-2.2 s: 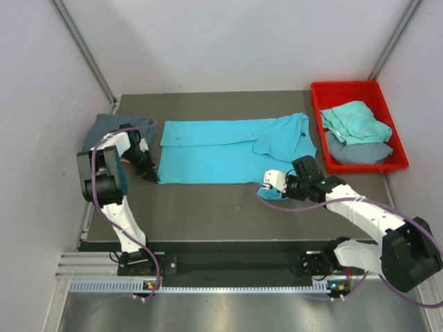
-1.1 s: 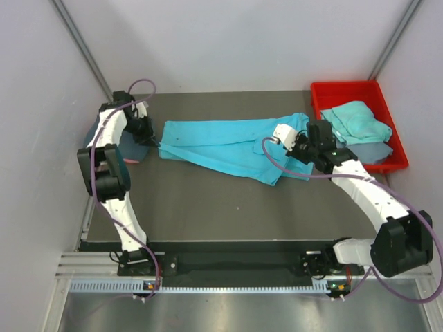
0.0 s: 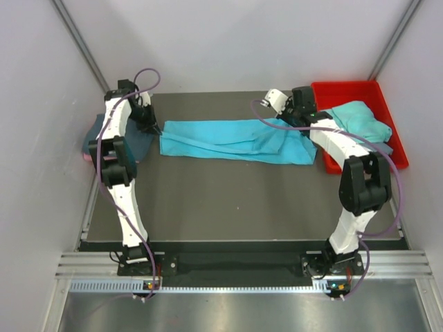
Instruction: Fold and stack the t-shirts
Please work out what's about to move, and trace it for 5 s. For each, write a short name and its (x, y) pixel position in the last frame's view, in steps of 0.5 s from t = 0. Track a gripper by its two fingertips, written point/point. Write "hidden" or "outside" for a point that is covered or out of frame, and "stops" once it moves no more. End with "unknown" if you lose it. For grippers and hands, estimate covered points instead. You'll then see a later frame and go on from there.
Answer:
robot's left gripper: (161, 134)/(161, 134) (158, 129)/(158, 129) (160, 130)/(160, 130) (149, 130)/(165, 127) (156, 147)/(169, 143) (159, 152)/(169, 149) (165, 152)/(166, 151) (166, 152)/(167, 151) (166, 152)/(170, 151) (162, 153)/(173, 150) (162, 154)/(171, 152)
robot's right gripper: (293, 115)/(293, 115) (295, 105)/(295, 105) (291, 105)/(291, 105) (292, 111)/(302, 101) (297, 136)/(309, 133) (288, 143)/(296, 142) (271, 136)/(278, 136) (267, 130)/(269, 130) (267, 116)/(276, 115) (303, 131)/(313, 131) (299, 145)/(309, 145)

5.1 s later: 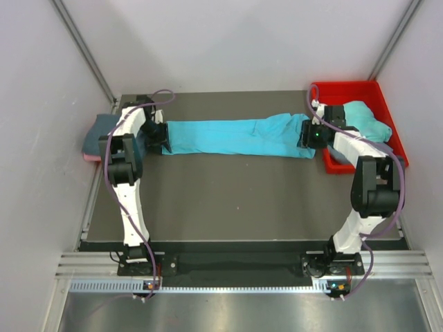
turquoise t-shirt: (239, 137) (239, 137) (239, 139) (239, 142) (239, 142) (239, 142) (241, 143) (245, 145) (250, 149) (255, 153) (257, 157)
robot's left gripper: (162, 154)/(171, 152) (167, 156)/(167, 156) (165, 165)/(165, 165) (163, 168)/(163, 168) (164, 175)/(164, 175) (183, 181)/(183, 181) (197, 190)/(197, 190) (219, 196)/(219, 196) (239, 208)/(239, 208) (256, 209)/(256, 209) (266, 203)/(271, 218)
robot's right gripper: (299, 145)/(309, 146) (301, 149)/(311, 149) (302, 149)/(312, 149) (303, 149)/(308, 149) (304, 131)/(305, 131) (298, 124)/(299, 124) (293, 111)/(294, 111) (286, 103)/(287, 103) (285, 98)/(285, 98) (282, 100)/(283, 100) (278, 102)/(287, 102)

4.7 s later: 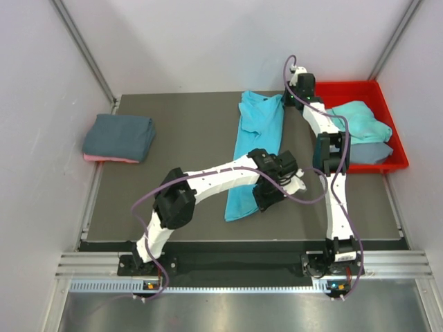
turquoise t-shirt: (256, 155) (257, 158) (258, 160) (258, 160) (258, 160) (258, 160) (258, 160) (261, 158) (262, 149) (261, 141) (260, 137)
robot's left gripper: (262, 212)/(262, 212) (266, 192)/(272, 211) (215, 162)/(230, 168) (217, 202)/(231, 200) (220, 215)/(232, 210) (231, 218)/(240, 215) (237, 217)/(237, 217) (247, 214)/(247, 214) (244, 188)/(244, 188) (244, 161)/(244, 161) (241, 144)/(241, 144)
robot's right gripper: (281, 100)/(282, 100) (283, 105)/(295, 105) (286, 151)/(295, 157) (277, 202)/(285, 209) (269, 212)/(277, 218) (266, 215)/(273, 220) (272, 220)/(272, 220) (275, 205)/(275, 205) (282, 192)/(282, 192) (282, 164)/(282, 164) (279, 139)/(279, 139)

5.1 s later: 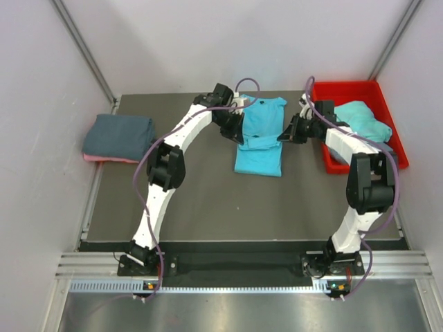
turquoise t-shirt: (260, 136) (260, 134) (260, 133) (260, 133) (260, 133) (260, 133) (260, 133) (261, 133) (262, 133) (263, 137) (261, 152)
robot's left gripper: (242, 143)/(242, 143) (240, 135)/(240, 135) (242, 135)/(242, 135) (231, 123)/(243, 125) (222, 154)/(234, 150) (229, 163)/(240, 157) (238, 167)/(247, 162) (240, 168)/(246, 165) (242, 168)/(242, 168) (247, 163)/(247, 163) (255, 181)/(255, 181)
robot's right gripper: (279, 139)/(279, 139) (279, 139)/(279, 139) (280, 135)/(280, 135) (282, 133)/(290, 135) (280, 166)/(289, 170) (277, 164)/(284, 168) (276, 164)/(282, 167) (274, 167)/(277, 168) (276, 168)/(276, 168) (281, 159)/(281, 159) (286, 171)/(286, 171)

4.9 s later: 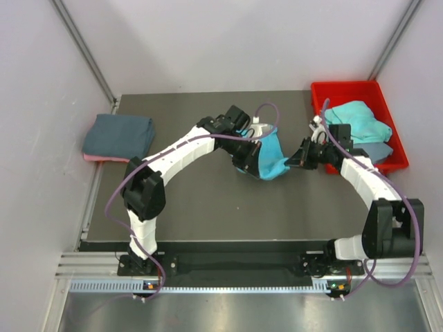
turquoise t-shirt: (262, 152) (260, 153) (259, 152) (257, 148) (256, 147) (254, 147) (254, 147) (254, 147) (255, 146) (257, 146) (241, 140)
robot's left gripper: (258, 177)/(258, 177) (250, 175)/(250, 175) (244, 151)/(244, 151) (244, 145)/(244, 145) (239, 143)/(239, 143) (231, 137)/(235, 138) (214, 128)/(226, 128) (219, 148)/(228, 142) (226, 155)/(234, 147) (239, 154)/(246, 149) (241, 151)/(242, 151)
robot's right gripper: (286, 163)/(286, 163) (285, 161)/(286, 161) (280, 141)/(280, 141) (275, 129)/(275, 129) (269, 128)/(269, 128) (263, 125)/(267, 127) (266, 111)/(274, 113) (259, 133)/(268, 136) (259, 141)/(267, 143) stops

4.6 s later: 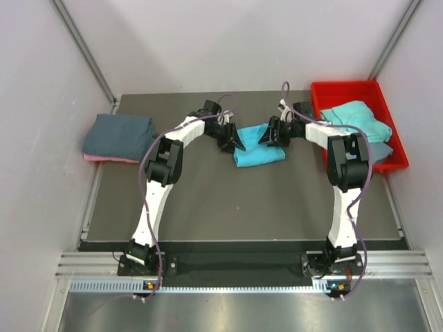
turquoise t-shirt: (257, 146) (238, 139) (218, 131) (177, 131) (147, 123) (137, 121) (129, 124) (124, 129) (120, 128) stops
robot's left gripper: (240, 153)/(245, 150) (239, 150)/(240, 150) (208, 130)/(208, 130) (173, 127)/(174, 127) (143, 117)/(143, 118) (131, 114)/(132, 114) (118, 120)/(119, 120) (108, 127)/(108, 127) (101, 128)/(102, 128) (96, 128)/(102, 130) (111, 83)/(131, 88)
robot's right gripper: (259, 143)/(267, 145) (262, 139)/(270, 141) (278, 118)/(289, 118) (279, 120)/(289, 121) (276, 124)/(286, 125) (275, 125)/(285, 126) (274, 124)/(284, 126) (273, 125)/(282, 126) (272, 126)/(281, 127) (270, 128)/(279, 129) (270, 125)/(281, 124)

